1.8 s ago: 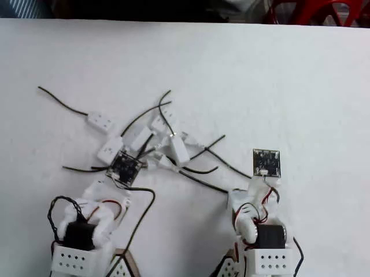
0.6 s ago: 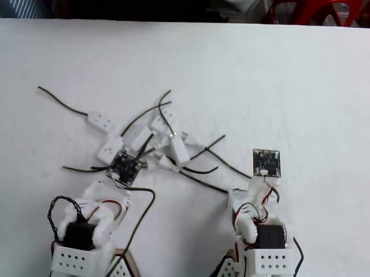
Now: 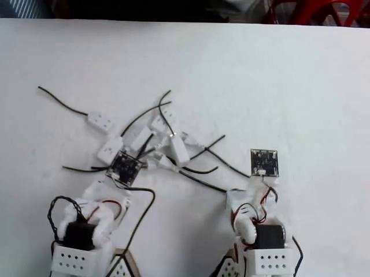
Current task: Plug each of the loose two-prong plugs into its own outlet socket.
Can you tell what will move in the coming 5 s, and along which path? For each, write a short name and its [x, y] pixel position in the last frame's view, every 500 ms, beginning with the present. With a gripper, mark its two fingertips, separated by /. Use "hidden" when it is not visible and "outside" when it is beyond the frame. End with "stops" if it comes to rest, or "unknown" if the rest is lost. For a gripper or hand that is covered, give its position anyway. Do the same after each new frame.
white two-prong plug with black cord: [208, 151] [208, 151] [208, 151] [208, 151] hidden hidden hidden [225, 147] [224, 145] stops
left gripper: [111, 182]/[117, 184] [92, 180]/[98, 182] [88, 180]/[94, 181] stops
right gripper: [234, 190]/[239, 190] [231, 185]/[237, 184] [226, 157]/[231, 158] [208, 140]/[213, 139] [186, 138]/[194, 135] [184, 142]/[195, 135] [187, 145]/[199, 135] [204, 139]/[215, 129] [212, 136]/[224, 126] [218, 134]/[231, 125] [208, 127]/[221, 119]

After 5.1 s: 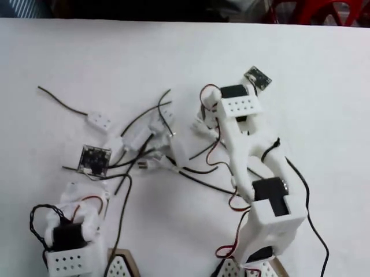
white two-prong plug with black cord: [222, 143] [220, 144] [225, 152] [239, 171] [249, 190] [249, 193] [249, 193] [249, 193] [249, 193] [250, 192] [254, 173]
right gripper: [205, 126]/[219, 117] [197, 124]/[212, 117] [202, 127]/[217, 122] [208, 152]/[222, 146] [217, 174]/[231, 166] [242, 161]/[257, 158] [261, 174]/[277, 174] [261, 190]/[277, 190] [257, 197]/[272, 197] [257, 194]/[263, 194] [269, 163]/[275, 162]

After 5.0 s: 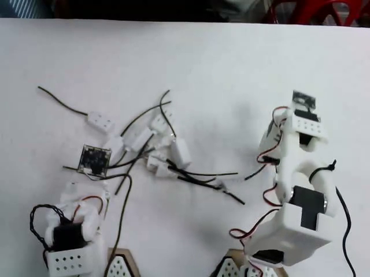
white two-prong plug with black cord: [254, 173] [266, 139] [268, 133] [267, 133] [271, 133] [268, 133] [264, 133] [257, 128] [225, 99] [194, 106] [156, 128]
left gripper: [87, 180]/[94, 181] [87, 180]/[94, 181] [87, 180]/[94, 181] [87, 180]/[94, 181] [87, 180]/[94, 181] [87, 180]/[94, 181] [87, 180]/[94, 181] [87, 180]/[93, 181] [86, 178]/[92, 179] [71, 130]/[76, 130] [96, 121]/[131, 121]
right gripper: [269, 163]/[275, 162] [274, 121]/[280, 122] [259, 129]/[275, 129] [251, 148]/[269, 148] [254, 154]/[270, 152] [250, 154]/[265, 153] [249, 149]/[261, 149] [244, 147]/[256, 147] [228, 126]/[239, 124] [199, 138]/[209, 135] [162, 157]/[172, 152]

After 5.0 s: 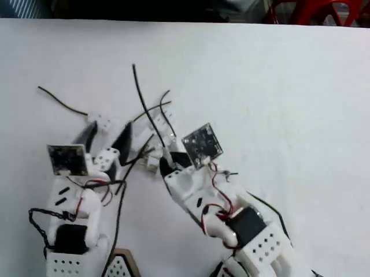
white two-prong plug with black cord: [156, 128] [174, 145] [189, 160] [216, 149] [243, 137] [264, 128] stops
white outlet socket with black cord: [177, 141] [177, 141] [177, 141] [177, 141] [177, 141] [177, 141] [177, 141] [180, 143] [187, 145] stops
left gripper: [96, 121]/[131, 121] [140, 129]/[172, 146] [150, 139]/[181, 159] [144, 141]/[175, 155] [137, 143]/[169, 151] [139, 145]/[171, 151] [165, 148]/[202, 162] [175, 143]/[212, 152] [186, 141]/[226, 150] [180, 139]/[217, 150] [180, 151]/[201, 159]
right gripper: [162, 157]/[172, 152] [163, 168]/[173, 162] [170, 165]/[181, 160] [195, 147]/[206, 145] [220, 128]/[231, 130] [240, 114]/[251, 118] stops

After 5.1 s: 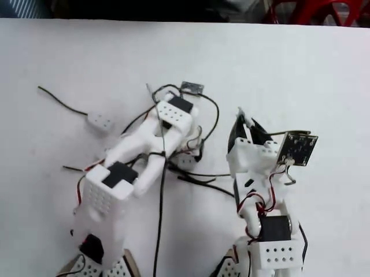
white two-prong plug with black cord: [264, 128] [264, 128] [264, 128] [259, 128] [248, 127] [229, 131] [199, 133] [184, 126] [176, 123] [174, 124] [177, 127]
white outlet socket with black cord: [187, 145] [191, 145] [195, 145] stops
left gripper: [180, 154]/[198, 160] [182, 150]/[199, 159] [185, 147]/[200, 157] [174, 139]/[187, 148] [140, 122]/[152, 126] [112, 121]/[124, 123] [94, 148]/[106, 149] [93, 159]/[105, 160] [92, 162]/[105, 163] stops
right gripper: [240, 114]/[251, 118] [241, 114]/[251, 118] [241, 114]/[251, 118] [238, 115]/[248, 118] [230, 119]/[240, 120] [214, 126]/[225, 126] [189, 141]/[200, 139] [185, 146]/[195, 141] [181, 146]/[191, 141] stops

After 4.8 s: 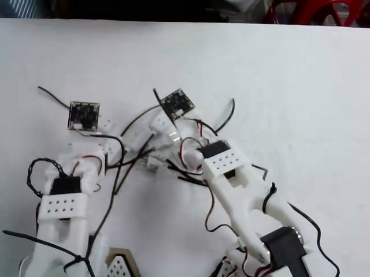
white two-prong plug with black cord: [176, 126] [178, 128] [169, 110] [159, 91] [152, 83] [148, 89] stops
white outlet socket with black cord: [196, 143] [198, 144] [201, 116] [204, 88] [199, 74] [186, 79] stops
white two-prong plug with curved black cord: [143, 154] [143, 154] [143, 154] [143, 154] [143, 154] [143, 153] [141, 147] [140, 142] [167, 136] [184, 133] [185, 132]
left gripper: [92, 162]/[105, 163] [95, 163]/[106, 165] [92, 163]/[104, 165] [89, 163]/[101, 165] [86, 163]/[98, 164] stops
right gripper: [180, 147]/[191, 141] [182, 149]/[193, 144] [184, 128]/[196, 123] [185, 107]/[199, 101] [176, 105]/[190, 98] [155, 129]/[168, 119] [153, 136]/[165, 127] [152, 144]/[162, 135] [181, 146]/[191, 137] [199, 148]/[208, 139] [198, 149]/[208, 141]

